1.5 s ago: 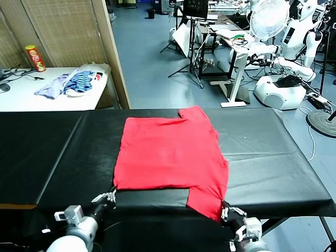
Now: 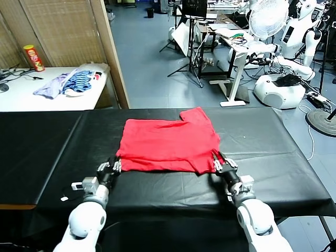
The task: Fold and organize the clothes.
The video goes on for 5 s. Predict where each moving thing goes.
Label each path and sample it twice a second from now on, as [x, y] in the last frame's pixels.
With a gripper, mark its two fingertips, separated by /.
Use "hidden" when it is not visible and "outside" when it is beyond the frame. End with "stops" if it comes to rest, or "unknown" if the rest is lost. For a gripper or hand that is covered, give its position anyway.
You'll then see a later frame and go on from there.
red T-shirt: [172, 144] [172, 145] [172, 147] [171, 155] [169, 164] [169, 164] [169, 164] [169, 164] [168, 165] stops
robot's left gripper: [113, 157]/[123, 156] [110, 168]/[128, 167] [118, 170]/[120, 170] [111, 180]/[113, 180] [99, 197]/[114, 196] [100, 164]/[121, 164] [116, 136]/[132, 134] [121, 134]/[135, 132] [129, 135]/[130, 135] [122, 127]/[123, 127] [115, 141]/[116, 141]
robot's right gripper: [227, 154]/[212, 157] [231, 167]/[215, 170] [225, 167]/[223, 168] [230, 185]/[229, 185] [241, 188]/[221, 192] [242, 142]/[221, 145] [224, 125]/[207, 127] [215, 128]/[201, 129] [205, 128]/[204, 128] [208, 125]/[207, 125] [216, 140]/[214, 140]

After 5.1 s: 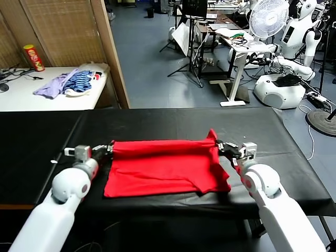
red T-shirt: [166, 167] [167, 169] [167, 172] [167, 174] [167, 173] [166, 172] [165, 172] [154, 171] [143, 171] [146, 170] [149, 168]
robot's left gripper: [114, 145]/[116, 145] [112, 164]/[114, 164] [106, 167]/[122, 169] [111, 158]/[129, 158] [115, 157]/[119, 157] [113, 152]/[118, 152] [101, 159]/[119, 159] [107, 174]/[118, 173] [90, 168]/[92, 168] [100, 159]/[102, 159] [154, 158]/[156, 158]
robot's right gripper: [217, 143]/[215, 143] [217, 162]/[215, 162] [234, 149]/[216, 152] [226, 148]/[209, 149] [214, 152]/[212, 152] [214, 151]/[206, 152] [229, 150]/[210, 152] [229, 150]/[209, 151] [233, 149]/[213, 150] [236, 152]/[216, 152] [238, 153]/[217, 154]

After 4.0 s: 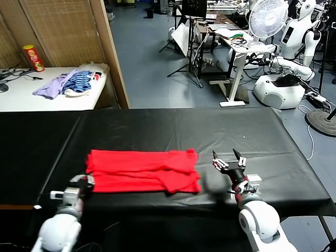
red T-shirt: [143, 171] [146, 170] [149, 168] [149, 169] [148, 171] [148, 171] [148, 170] [148, 170] [144, 169] [111, 164] [89, 154]
robot's left gripper: [90, 168]/[92, 168] [100, 159]/[102, 159] [154, 158]/[156, 158] [159, 158]/[168, 157] [135, 152]/[153, 150] [113, 159]/[132, 157] [112, 163]/[128, 157] [120, 170]/[130, 160] [124, 165]/[125, 164] [91, 157]/[94, 157] [68, 136]/[71, 137]
robot's right gripper: [233, 149]/[213, 150] [236, 152]/[216, 152] [238, 153]/[217, 154] [229, 153]/[208, 155] [195, 149]/[176, 155] [188, 154]/[170, 163] [194, 152]/[176, 158] [199, 143]/[179, 147] [207, 145]/[187, 148] [224, 150]/[203, 151] [222, 150]/[201, 152]

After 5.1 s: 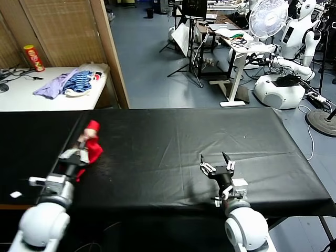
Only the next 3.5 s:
red T-shirt: [86, 152] [106, 162] [118, 169] [127, 166] [142, 163] [145, 163] stops
robot's left gripper: [81, 139]/[83, 139] [142, 161]/[150, 163] [129, 145]/[151, 148] [118, 148]/[140, 149] [112, 153]/[134, 153] [109, 163]/[132, 163] [96, 189]/[119, 188] [86, 202]/[110, 202]
robot's right gripper: [222, 152]/[201, 153] [207, 158]/[188, 161] [163, 170]/[146, 174] [150, 172]/[148, 172] [177, 150]/[173, 153] [214, 153]/[194, 160] [245, 186]/[219, 189] [249, 204]/[223, 205]

